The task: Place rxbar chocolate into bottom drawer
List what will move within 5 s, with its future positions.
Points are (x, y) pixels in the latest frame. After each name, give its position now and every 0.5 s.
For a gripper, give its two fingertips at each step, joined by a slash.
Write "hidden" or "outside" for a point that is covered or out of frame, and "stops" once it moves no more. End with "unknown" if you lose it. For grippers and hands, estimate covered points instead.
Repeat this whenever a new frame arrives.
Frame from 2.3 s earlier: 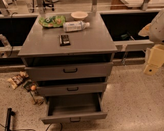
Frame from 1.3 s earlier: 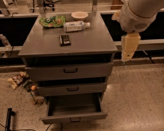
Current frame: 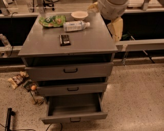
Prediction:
robot gripper with yellow fingers: (88, 9)/(116, 42) (82, 10)/(113, 33) (70, 8)/(104, 26) (67, 4)/(101, 21) (59, 3)/(95, 17) (50, 9)/(84, 20) (43, 20)/(77, 25) (45, 27)/(76, 28) (47, 31)/(76, 31) (47, 33)/(76, 34) (48, 36)/(76, 36)

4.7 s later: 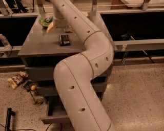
black rxbar chocolate bar: (65, 40) (65, 40) (65, 40) (65, 41) (63, 42) (62, 42) (62, 47) (64, 50) (64, 51) (61, 57) (57, 69)
robot gripper with yellow fingers: (47, 34)/(76, 35) (49, 37)/(75, 37) (54, 39)/(73, 40) (59, 40)/(71, 41) (58, 41)/(69, 42) (56, 42)/(68, 43) (57, 45)/(68, 48) (59, 48)/(70, 51) (58, 50)/(70, 53) (55, 54)/(66, 58) (51, 65)/(63, 71)

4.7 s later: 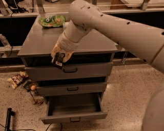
black rxbar chocolate bar: (59, 61) (57, 74) (56, 82) (57, 88) (59, 91) (64, 98) (66, 101) (68, 103) (71, 103) (74, 105) (76, 108)
robot gripper with yellow fingers: (52, 57)/(64, 62) (51, 70)/(62, 75) (51, 78)/(62, 84) (53, 83)/(63, 89) (55, 86)/(65, 92) (60, 93)/(69, 99) (63, 96)/(71, 102) (65, 98)/(73, 104) (67, 99)/(75, 104) (71, 101)/(78, 106) (73, 104)/(80, 109)

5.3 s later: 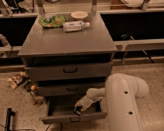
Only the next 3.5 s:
robot gripper with yellow fingers: (75, 107)/(82, 111) (74, 105)/(81, 109) (74, 104)/(81, 108) (73, 105)/(80, 108) (73, 105)/(80, 107) (74, 105)/(81, 108) (73, 104)/(84, 107) (74, 104)/(85, 107)

